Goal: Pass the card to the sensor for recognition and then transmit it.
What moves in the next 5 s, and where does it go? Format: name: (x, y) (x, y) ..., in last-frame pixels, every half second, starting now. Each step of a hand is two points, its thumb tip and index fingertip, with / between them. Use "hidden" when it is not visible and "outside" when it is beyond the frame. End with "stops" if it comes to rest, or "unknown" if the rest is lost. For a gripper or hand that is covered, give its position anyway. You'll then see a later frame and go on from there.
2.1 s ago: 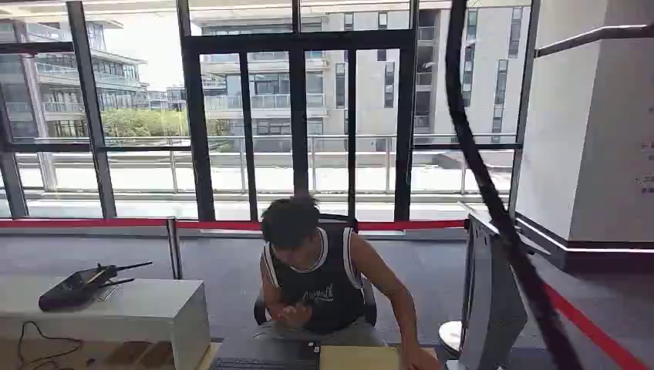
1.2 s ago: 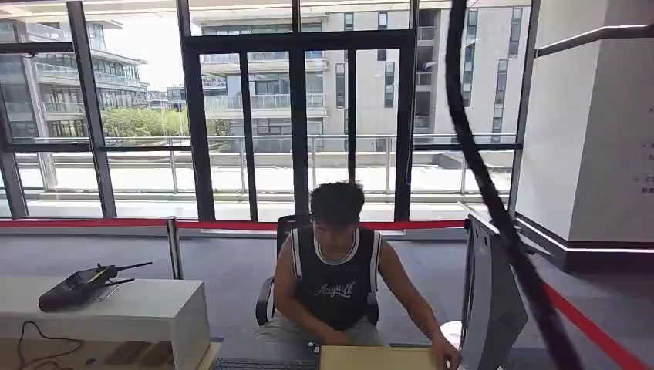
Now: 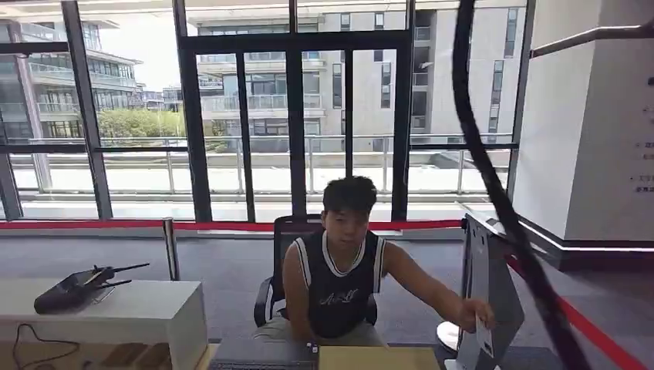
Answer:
white card: (484, 336) (493, 344) (489, 348) (446, 346) (412, 355) (418, 335) (420, 316) hidden hidden hidden hidden
human hand on the right: (475, 326)/(487, 324) (481, 328)/(493, 330) (479, 332)/(489, 333) (438, 336)/(448, 336) (408, 341)/(416, 346) (412, 318)/(421, 323) (411, 299)/(422, 303) (405, 313)/(415, 317) (398, 335)/(406, 341) (391, 357)/(398, 365) (391, 362)/(403, 367)
black robot hand: outside outside outside outside outside (443, 328)/(494, 284) (399, 352)/(437, 282) (389, 361)/(422, 293) (388, 365)/(417, 308) (386, 368)/(412, 322) outside

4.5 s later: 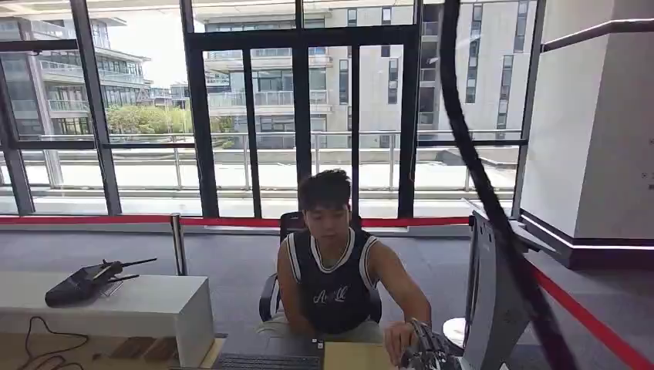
human hand on the right: (391, 357)/(398, 365) (391, 362)/(403, 367) (390, 366)/(407, 368) (390, 366)/(407, 368) (390, 366)/(408, 368) (390, 366)/(408, 368) (391, 366)/(408, 368) (391, 366)/(408, 368) (394, 363)/(411, 368) (398, 348)/(413, 360) (384, 356)/(395, 351)
black robot hand: (386, 368)/(412, 322) outside outside outside outside outside outside outside outside (396, 367)/(431, 315) (355, 357)/(394, 300)

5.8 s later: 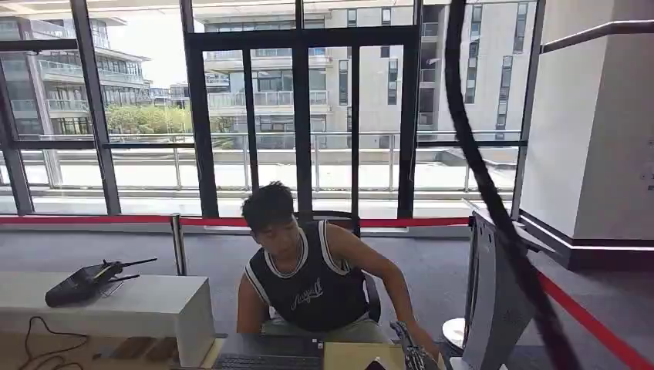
human hand on the right: (411, 356)/(431, 366) (403, 363)/(415, 368) (404, 366)/(423, 368) (404, 366)/(423, 368) (404, 366)/(423, 368) (404, 366)/(423, 368) (404, 366)/(423, 368) (404, 366)/(423, 368) (404, 366)/(423, 368) (403, 365)/(423, 368) (400, 359)/(419, 362)

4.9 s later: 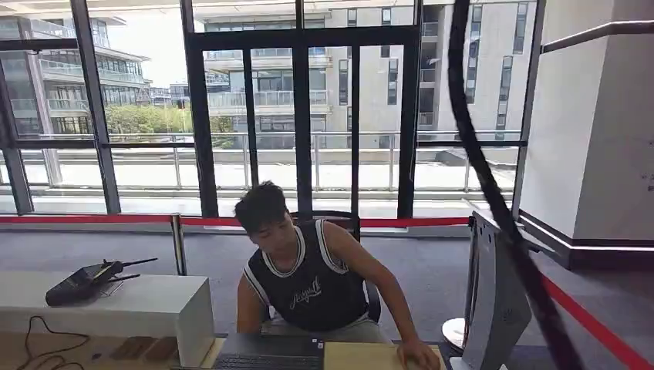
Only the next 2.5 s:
white card: hidden hidden (414, 364) (386, 348) (357, 333) (329, 317)
human hand on the right: (403, 365)/(422, 368) (392, 341)/(420, 353) (393, 349)/(406, 364) (375, 337)/(379, 349) (357, 325)/(353, 335) (338, 313)/(326, 320)
black robot hand: outside outside (379, 358)/(424, 286) (373, 354)/(417, 286) (368, 350)/(410, 285) (362, 345)/(403, 284)

